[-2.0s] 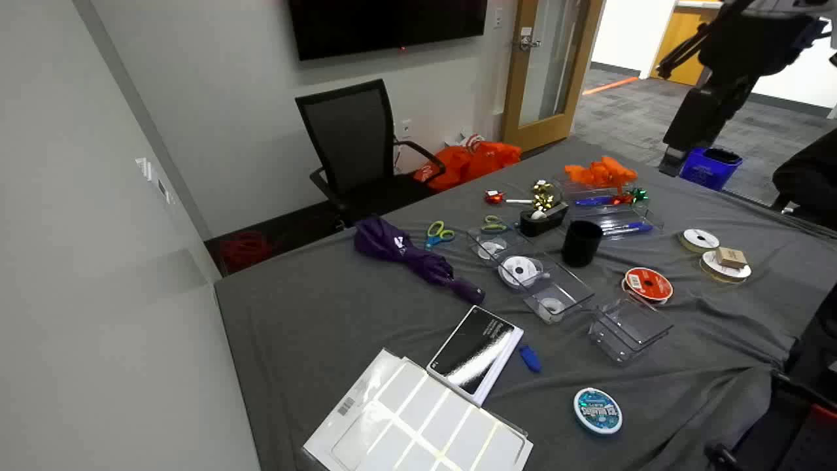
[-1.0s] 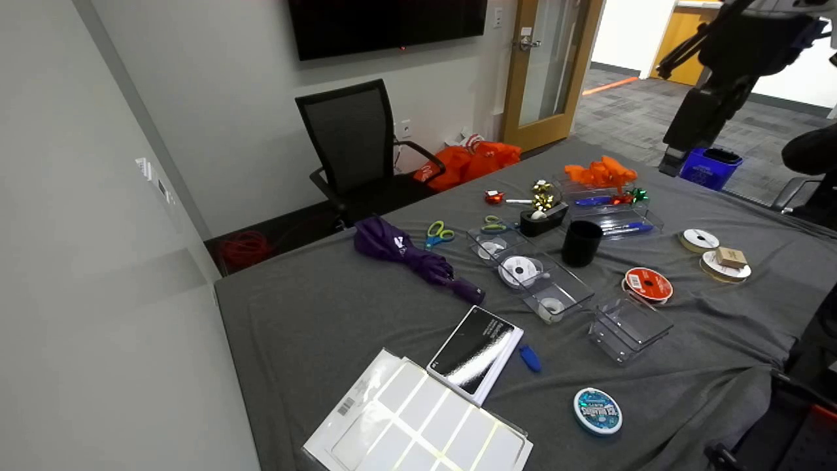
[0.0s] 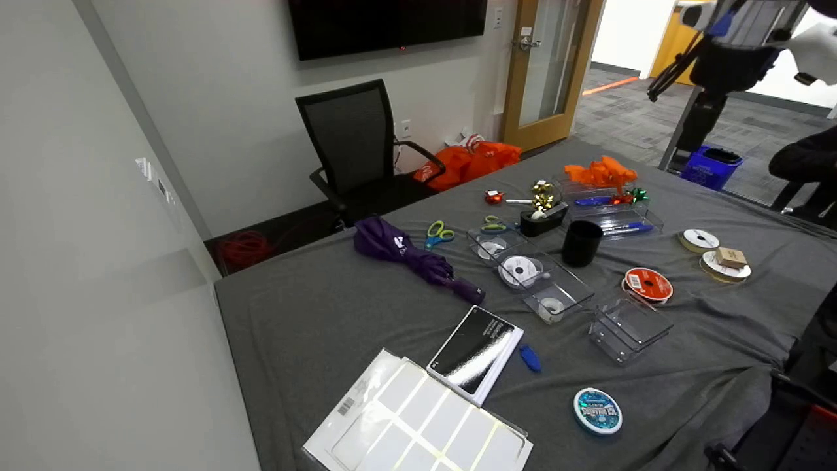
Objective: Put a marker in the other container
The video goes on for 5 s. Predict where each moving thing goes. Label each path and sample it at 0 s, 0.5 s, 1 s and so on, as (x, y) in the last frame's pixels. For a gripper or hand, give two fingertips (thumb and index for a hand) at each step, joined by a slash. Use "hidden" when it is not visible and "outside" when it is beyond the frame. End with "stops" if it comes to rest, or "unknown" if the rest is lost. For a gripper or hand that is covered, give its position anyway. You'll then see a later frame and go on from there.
human hand: outside outside outside (830, 152)/(834, 162) (830, 157)/(834, 168) (828, 160)/(834, 171) (827, 152)/(834, 162) (828, 130)/(834, 140) (825, 137)/(833, 147) (823, 145)/(831, 155) (823, 148)/(831, 159)
gripper: (687, 140)/(677, 165) (656, 148)/(658, 172) (658, 156)/(663, 180) (653, 160)/(663, 184) (646, 175)/(663, 196) (637, 182)/(659, 201) (634, 183)/(656, 201) (632, 184)/(654, 202) (630, 201)/(646, 214) (630, 209)/(633, 212) (628, 216)/(628, 216)

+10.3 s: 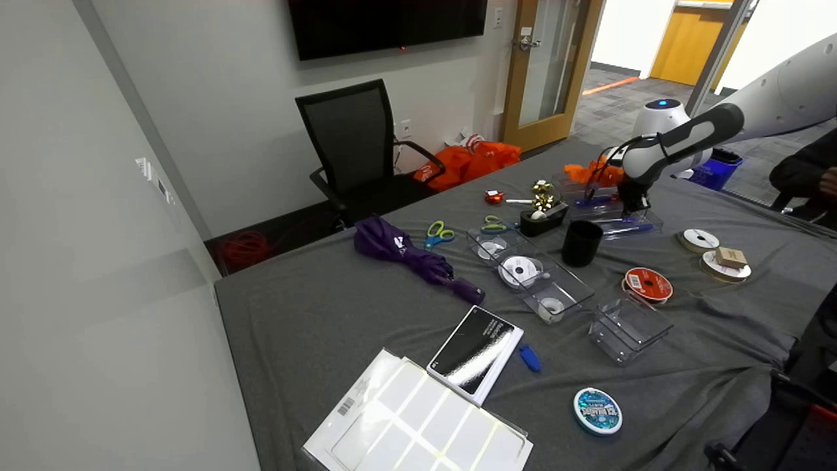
gray marker with blue cap: (626, 229) (626, 229) (630, 232) (636, 236) (642, 239) stops
clear plastic desk organizer: (607, 208) (607, 208) (610, 211) (614, 214) (619, 217) stops
gripper: (626, 216)/(626, 216) (627, 216)/(627, 216) (635, 223)/(635, 223) (643, 232)/(644, 232) (649, 235)/(649, 236) (652, 232)/(652, 232) (653, 232)/(654, 232) (648, 228)/(659, 236) (653, 233)/(655, 234) (651, 234)/(658, 239) (654, 233)/(655, 234)

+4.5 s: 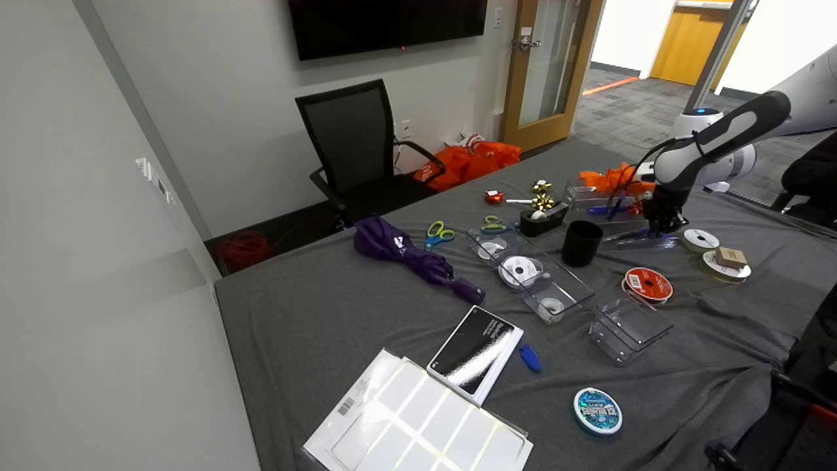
gray marker with blue cap: (646, 239) (646, 238) (646, 239) (651, 233) (655, 227) (661, 219) (663, 215) (662, 218) (658, 228) (653, 242) (649, 255)
human hand: outside outside outside outside outside outside (832, 110)/(836, 120) (830, 108)/(835, 119) (825, 102)/(833, 112) (820, 93)/(829, 102) (815, 84)/(826, 92)
gripper: (652, 235)/(658, 239) (654, 233)/(655, 234) (650, 235)/(658, 242) (651, 237)/(656, 241) (658, 229)/(664, 233) (676, 213)/(683, 216) (672, 211)/(680, 214) (674, 211)/(681, 215) (665, 225)/(673, 228) (669, 233)/(679, 235) (660, 242)/(670, 245)

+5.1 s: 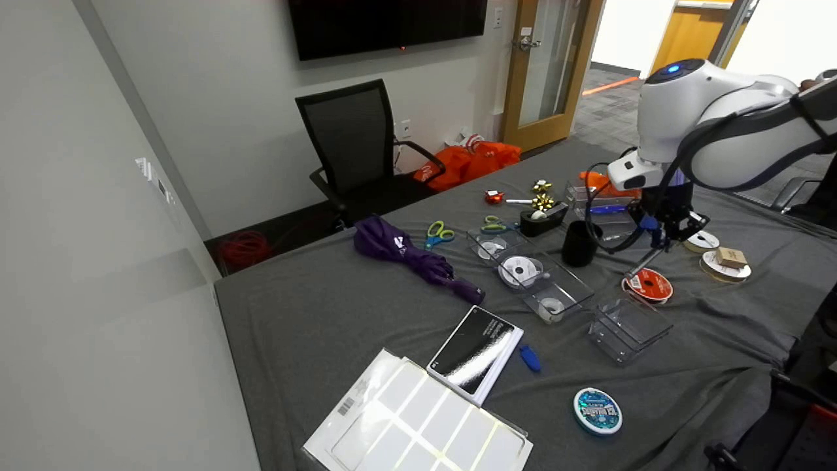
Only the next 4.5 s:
gray marker with blue cap: (647, 259) (653, 267) (659, 275) (666, 283) (676, 290) (657, 300) (636, 310) (625, 312) stops
human hand: (813, 81)/(825, 89) outside outside outside (787, 157)/(800, 166) (787, 167)/(799, 178) (793, 157)/(805, 169) (814, 126)/(825, 138) outside outside
gripper: (656, 244)/(666, 247) (650, 240)/(660, 244) (666, 245)/(676, 248) (675, 266)/(686, 268) (681, 274)/(691, 275) (659, 285)/(668, 286) (645, 295)/(659, 298) (632, 285)/(664, 290) (638, 259)/(678, 269) (653, 242)/(697, 256)

